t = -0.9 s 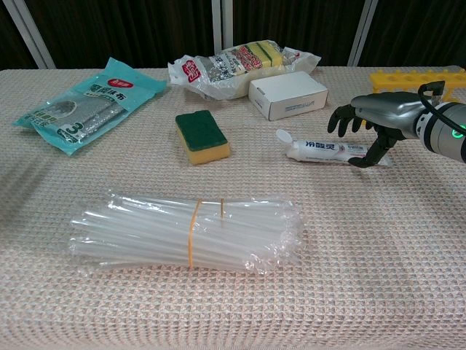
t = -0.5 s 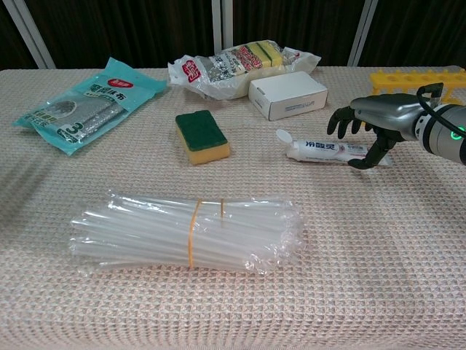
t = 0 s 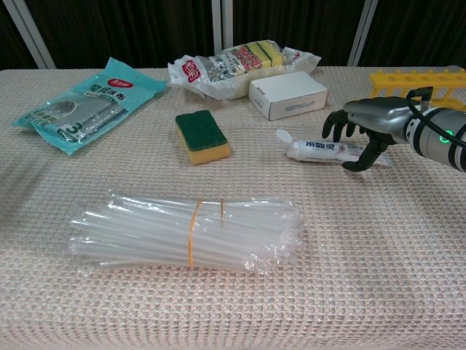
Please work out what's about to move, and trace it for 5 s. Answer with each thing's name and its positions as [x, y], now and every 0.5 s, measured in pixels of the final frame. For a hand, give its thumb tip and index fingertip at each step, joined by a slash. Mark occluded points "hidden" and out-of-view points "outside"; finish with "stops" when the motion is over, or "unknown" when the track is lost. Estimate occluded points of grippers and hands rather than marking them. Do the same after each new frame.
white toothpaste tube: [336, 152] [336, 152] [335, 153] [330, 154] [323, 147] [318, 117] [302, 74] [230, 67] [193, 68] [182, 74] [178, 75]
right robot hand: [343, 165]/[325, 136] [341, 164]/[330, 143] [339, 164]/[329, 144] [331, 163]/[326, 143] [322, 155]/[319, 136] [316, 126]/[319, 105] [301, 85]/[308, 63] [230, 80]/[236, 56] [193, 80]/[201, 56] [181, 86]/[190, 61] [177, 87]/[187, 62]

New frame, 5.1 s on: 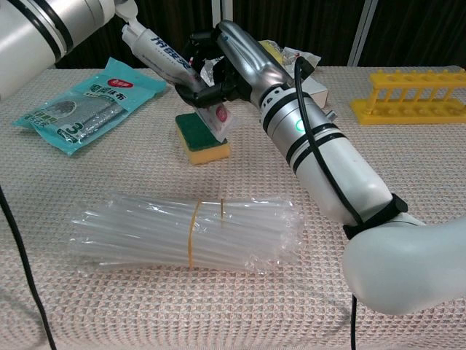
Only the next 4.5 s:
white toothpaste tube: [178, 74] [182, 67] [182, 58] [183, 57] [180, 55] [197, 59] [233, 60] [317, 73] [375, 127] [350, 149]
right robot hand: [176, 87]/[186, 62] [182, 81]/[191, 54] [183, 72]/[194, 45] [182, 66]/[192, 38] [179, 70]/[191, 35] [182, 61]/[200, 29] [216, 56]/[232, 27] [300, 79]/[309, 46] [379, 122]/[359, 84] outside

